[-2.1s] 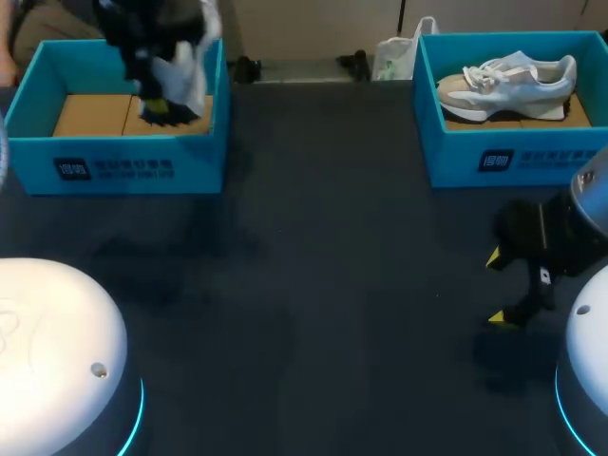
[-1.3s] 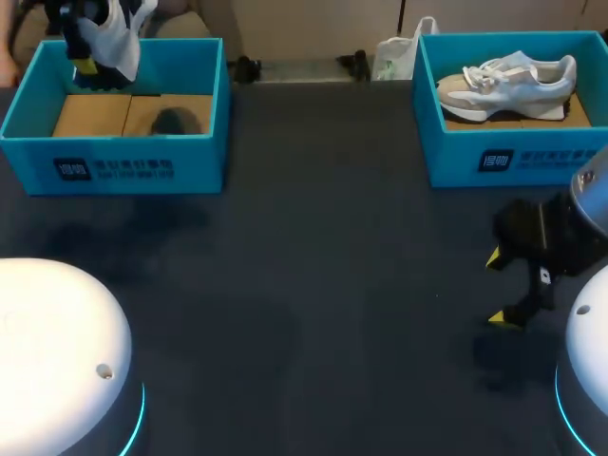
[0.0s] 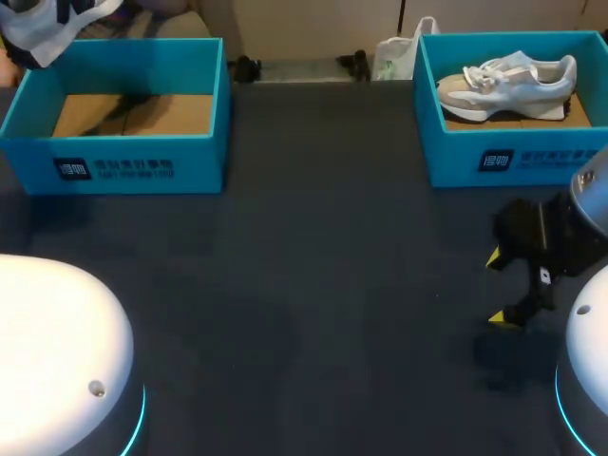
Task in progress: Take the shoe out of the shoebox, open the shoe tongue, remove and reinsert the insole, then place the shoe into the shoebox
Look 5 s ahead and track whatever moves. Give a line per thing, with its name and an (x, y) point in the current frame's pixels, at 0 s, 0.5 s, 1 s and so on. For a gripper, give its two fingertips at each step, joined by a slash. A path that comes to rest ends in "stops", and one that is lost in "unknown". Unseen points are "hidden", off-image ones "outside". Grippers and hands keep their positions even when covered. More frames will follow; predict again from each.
white sneaker with black logo: (57, 17) (65, 24) (72, 38) (80, 53) (89, 64) (99, 74) (106, 89) (113, 105) (121, 118) (127, 127) (131, 131)
robot's left gripper: (7, 42)/(0, 46) outside outside outside (1, 74)/outside (17, 77)/(9, 76) (32, 90)/(24, 89) (37, 109)/(29, 108) (42, 126)/(34, 126) (52, 137)/(44, 137) (59, 142)/(52, 142)

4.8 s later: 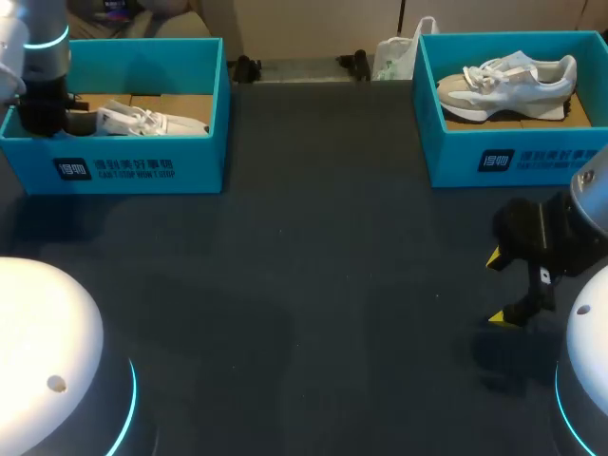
robot's left gripper: (57, 140)/(50, 140) (63, 143)/(56, 142) (81, 134)/(44, 133) (69, 112)/(20, 111) (38, 91)/outside (29, 89)/outside stops
robot's right gripper: (496, 322)/(493, 272) (496, 322)/(493, 272) (496, 322)/(493, 272) (496, 322)/(493, 272) (496, 322)/(493, 272) (497, 283)/(504, 236) (504, 180)/(532, 152) (508, 161)/(543, 136) (556, 90)/(600, 73) (559, 83)/(606, 69) (553, 56)/(602, 48)

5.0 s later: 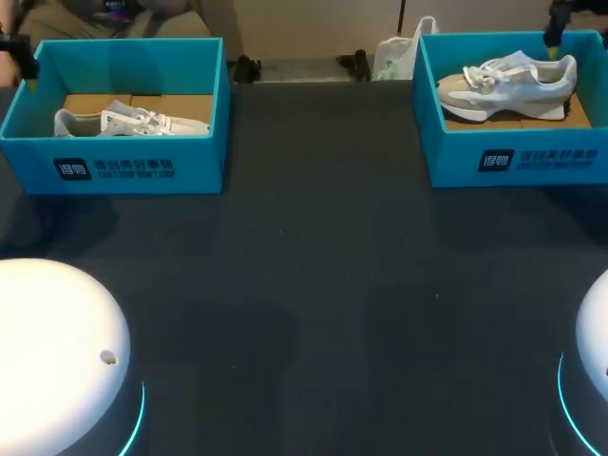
robot's right gripper: (553, 56)/(602, 48) (549, 42)/(598, 31) (549, 45)/(595, 37) (549, 50)/(592, 39) (547, 57)/(589, 47) (546, 68)/(586, 59) (553, 76)/(581, 71) (550, 86)/(583, 81) (547, 94)/(585, 90) (549, 97)/(574, 96) (560, 95)/(567, 95)

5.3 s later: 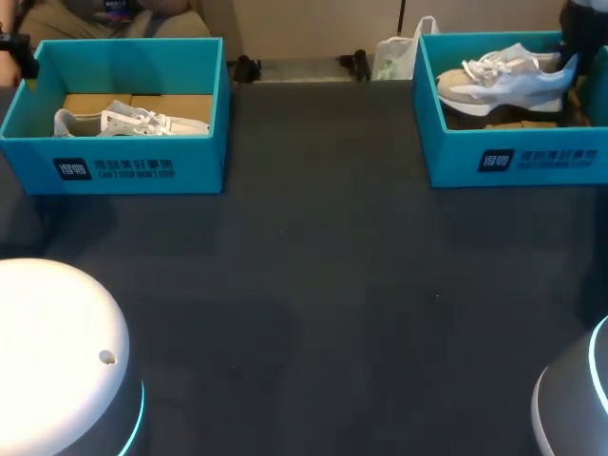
white and beige sneaker: (507, 82) (515, 57) (526, 35) (531, 17) (487, 30) (463, 51) (443, 94) (424, 135) (401, 160) (353, 219) (333, 239)
robot's right gripper: (565, 86)/(573, 85) (577, 61)/(585, 61) (595, 35)/(604, 34) outside (571, 26)/(582, 25) (545, 50)/(555, 49) (539, 68)/(550, 67) (505, 137)/(516, 136) (490, 139)/(501, 138) (439, 218)/(449, 217) (428, 224)/(439, 223)

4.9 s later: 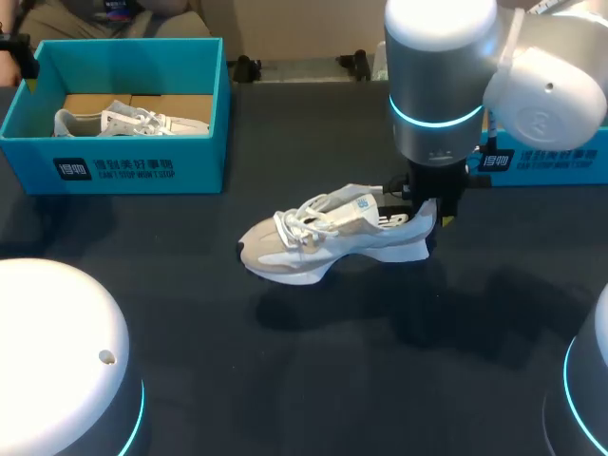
white and beige sneaker: (337, 234) (317, 258) (296, 283) (284, 299) stops
robot's right gripper: (429, 224)/(439, 223) (397, 268)/(407, 267) (373, 283)/(382, 282) (370, 286)/(380, 285) (370, 294)/(379, 293) (344, 292)/(390, 290) (347, 265)/(401, 260) (381, 256)/(432, 250) (414, 264)/(453, 245) (430, 277)/(440, 247) (444, 278)/(444, 247)

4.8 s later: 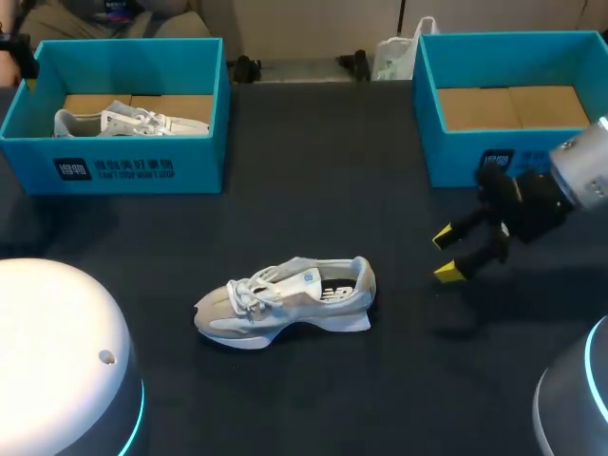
robot's right gripper: (439, 278)/(437, 248) (450, 296)/(450, 260) (452, 304)/(452, 266) (442, 305)/(443, 267) (440, 308)/(438, 267) (419, 310)/(416, 269) (412, 310)/(409, 270) (390, 311)/(388, 270) (372, 317)/(369, 275) (362, 317)/(358, 275) (353, 319)/(349, 278)

